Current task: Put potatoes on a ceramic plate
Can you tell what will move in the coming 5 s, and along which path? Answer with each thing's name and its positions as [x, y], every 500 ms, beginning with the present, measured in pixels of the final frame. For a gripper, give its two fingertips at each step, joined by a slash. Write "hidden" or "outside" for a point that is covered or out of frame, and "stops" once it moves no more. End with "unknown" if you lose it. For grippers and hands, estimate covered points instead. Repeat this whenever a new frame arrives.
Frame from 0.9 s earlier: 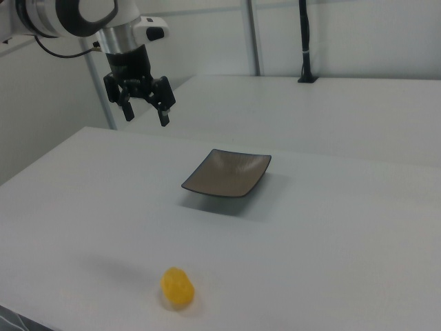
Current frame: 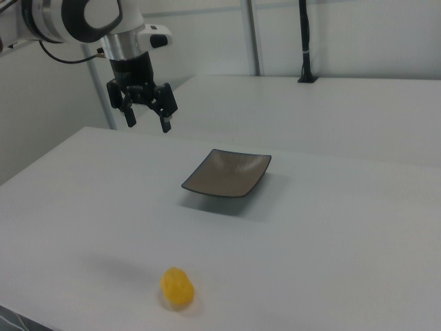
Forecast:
yellow potato: [178, 287] [178, 287] [178, 287] [178, 287] [178, 287] [178, 287] [178, 287] [178, 287] [178, 287] [178, 285] [177, 255]
gripper: [167, 131]/[135, 126] [167, 131]/[135, 126] [167, 131]/[135, 126] [171, 133]/[135, 133] [175, 149]/[132, 152] [170, 188]/[127, 190] [173, 223]/[131, 227] [194, 257]/[154, 264] [195, 274]/[158, 285] [195, 283]/[158, 295] [191, 290]/[166, 298]

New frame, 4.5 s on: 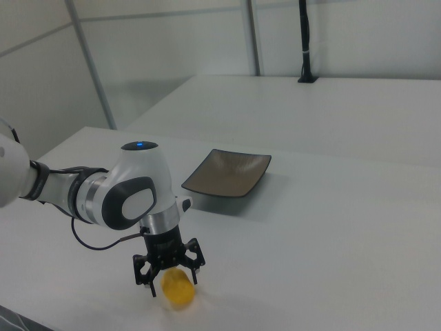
yellow potato: [178, 287] [177, 257] [177, 227] [175, 197] [169, 162] [171, 138] [195, 141] [213, 148] [218, 160] [223, 172] [225, 172]
gripper: [194, 283]/[157, 294] [191, 290]/[166, 298] [193, 273]/[168, 281] [188, 195]/[161, 201] [170, 150]/[145, 152] [189, 136]/[169, 135] [214, 136]/[197, 133] [225, 154]/[209, 150] [230, 169]/[214, 165] [229, 169]/[205, 163] [212, 140]/[187, 135]

